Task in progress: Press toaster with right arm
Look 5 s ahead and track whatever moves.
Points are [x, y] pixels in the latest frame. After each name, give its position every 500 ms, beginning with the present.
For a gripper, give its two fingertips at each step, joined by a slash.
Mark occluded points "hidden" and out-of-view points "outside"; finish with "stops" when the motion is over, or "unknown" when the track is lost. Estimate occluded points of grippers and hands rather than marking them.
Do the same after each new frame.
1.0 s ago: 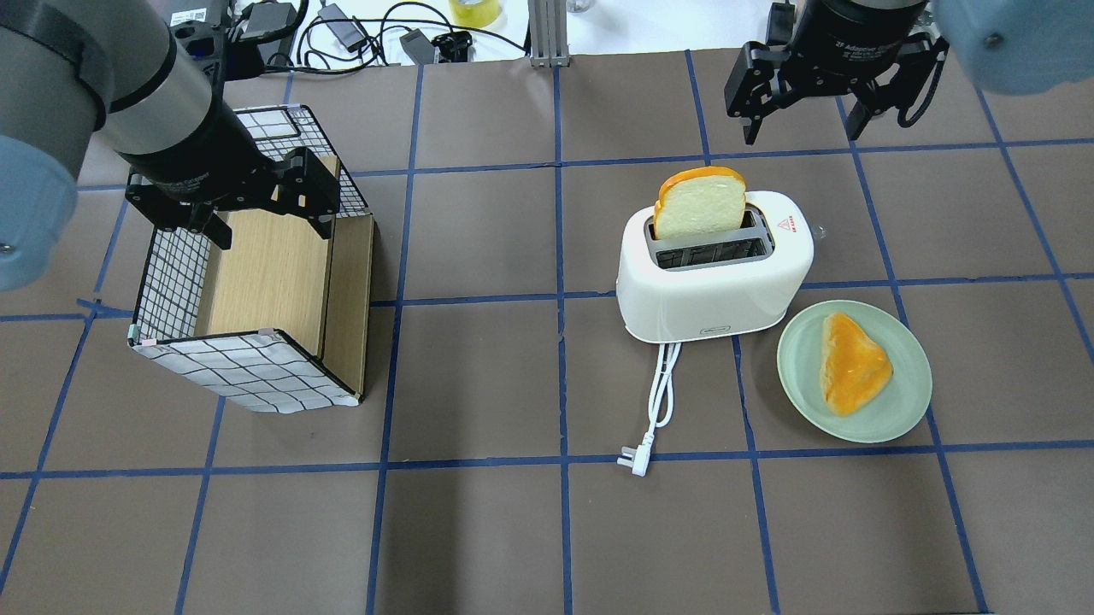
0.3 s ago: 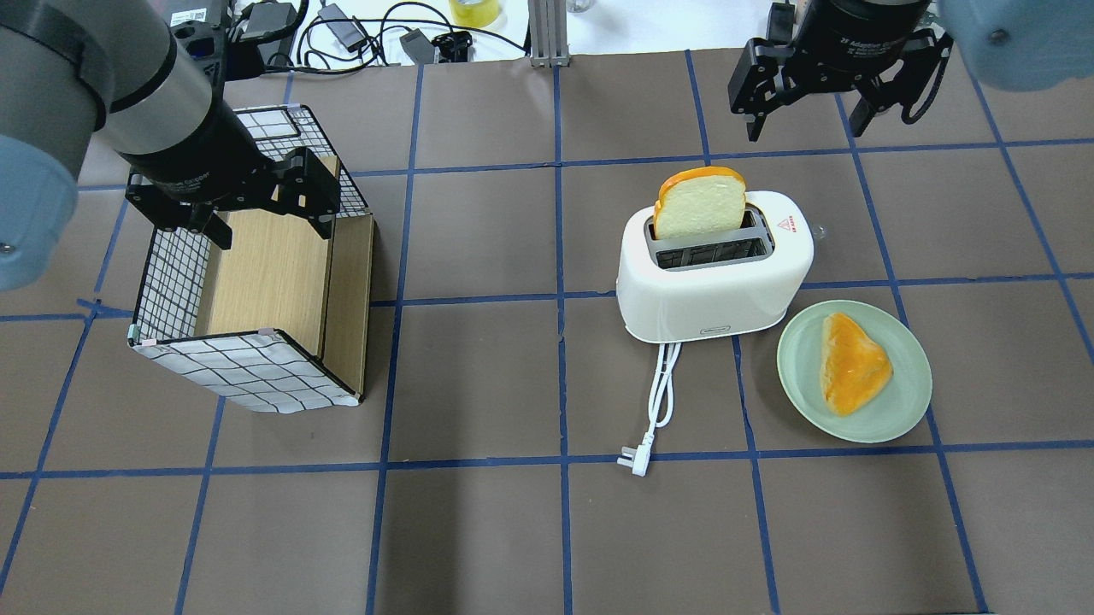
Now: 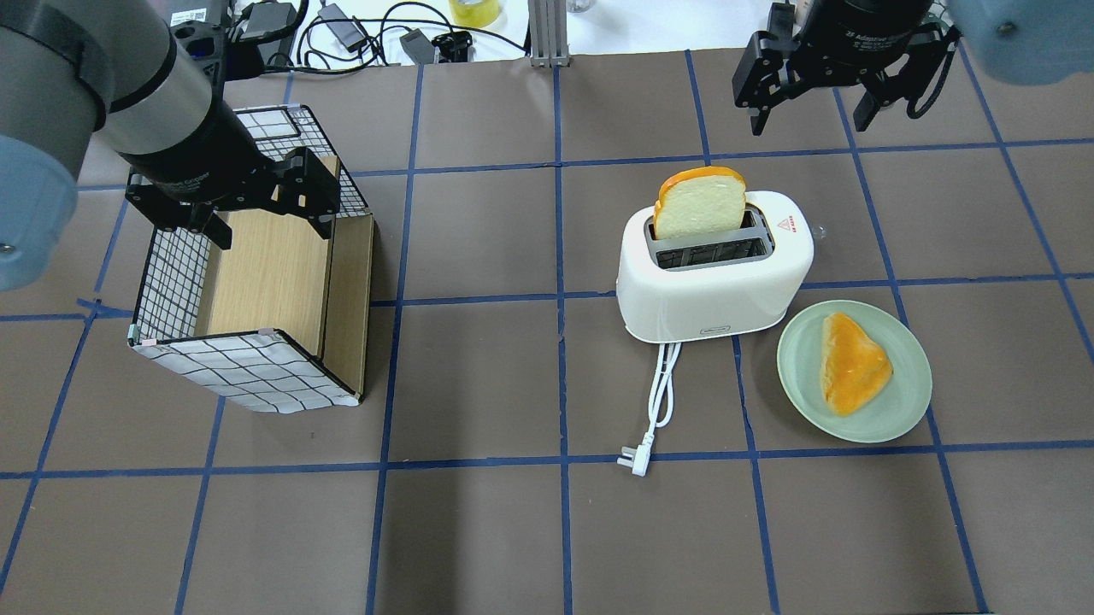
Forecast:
robot's right gripper: [758, 128]/[853, 125] [771, 124]/[847, 123] [834, 114]/[834, 114] [908, 128]/[908, 128] [883, 155]/[883, 155] [848, 175]/[848, 175] [832, 198]/[833, 198] [823, 217]/[823, 218] [819, 224]/[819, 224] [816, 228]/[816, 229] [811, 236]/[811, 236]

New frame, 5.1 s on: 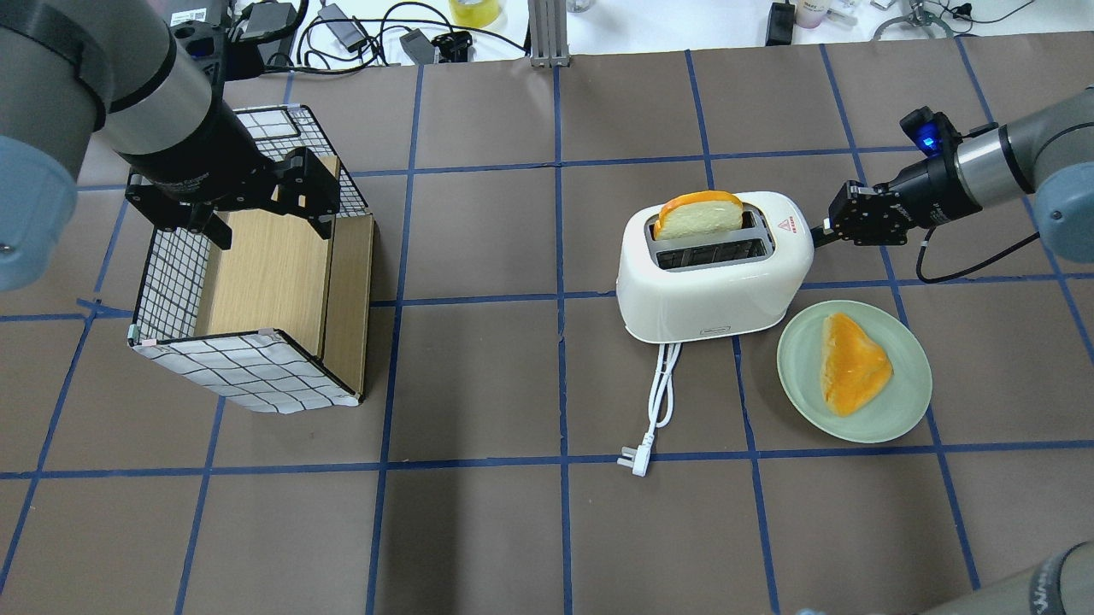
robot's right gripper: [810, 238]/[810, 238] [807, 244]/[807, 244] [809, 242]/[810, 242] [821, 234]/[821, 234] [839, 217]/[839, 218] [845, 200]/[845, 200] [839, 153]/[840, 153] [798, 129]/[798, 129] [772, 144]/[774, 144] [731, 149]/[807, 149] [724, 146]/[817, 146]

